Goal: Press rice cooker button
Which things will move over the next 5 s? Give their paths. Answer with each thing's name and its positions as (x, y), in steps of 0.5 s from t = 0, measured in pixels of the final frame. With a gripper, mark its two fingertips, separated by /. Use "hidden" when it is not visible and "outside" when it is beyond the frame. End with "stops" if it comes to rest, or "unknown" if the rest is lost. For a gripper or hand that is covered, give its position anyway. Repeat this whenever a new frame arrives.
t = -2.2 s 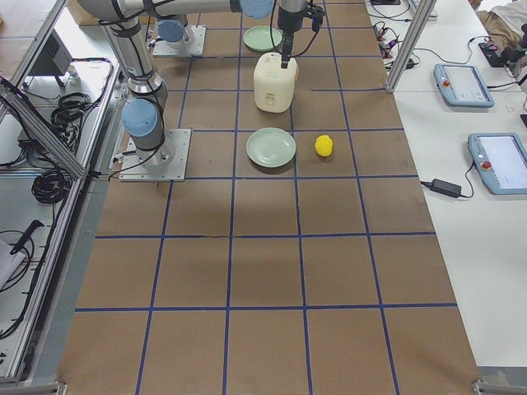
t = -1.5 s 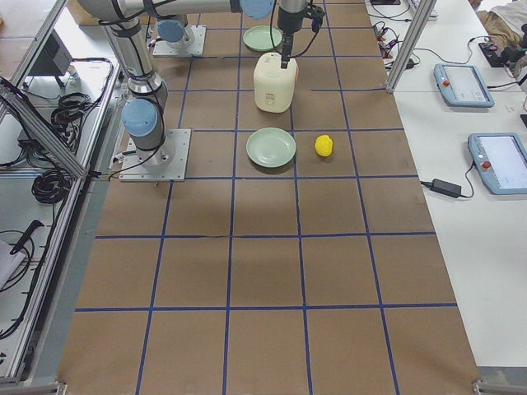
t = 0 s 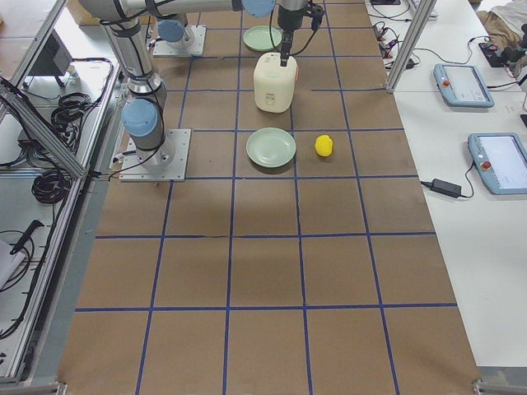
robot's right gripper: (286, 50)/(284, 66) (284, 50)/(282, 64) (281, 51)/(280, 57) (278, 69)/(278, 69) (276, 70)/(276, 70) (274, 72)/(274, 73) stops

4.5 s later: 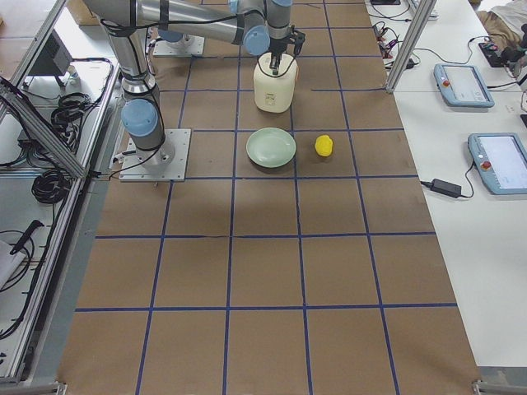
cream rice cooker lid: (275, 67) (275, 67) (275, 67) (275, 67) (275, 67) (275, 67) (275, 67) (276, 66) (276, 64) (277, 49) (281, 40)
robot's right gripper: (275, 75)/(275, 75) (275, 75)/(275, 76) (275, 75)/(275, 76) (274, 76)/(273, 77) (273, 77)/(273, 78) (273, 77)/(273, 78) (275, 75)/(275, 76) (274, 76)/(274, 77) (277, 69)/(277, 71) (285, 59)/(285, 62) (286, 57)/(287, 63)

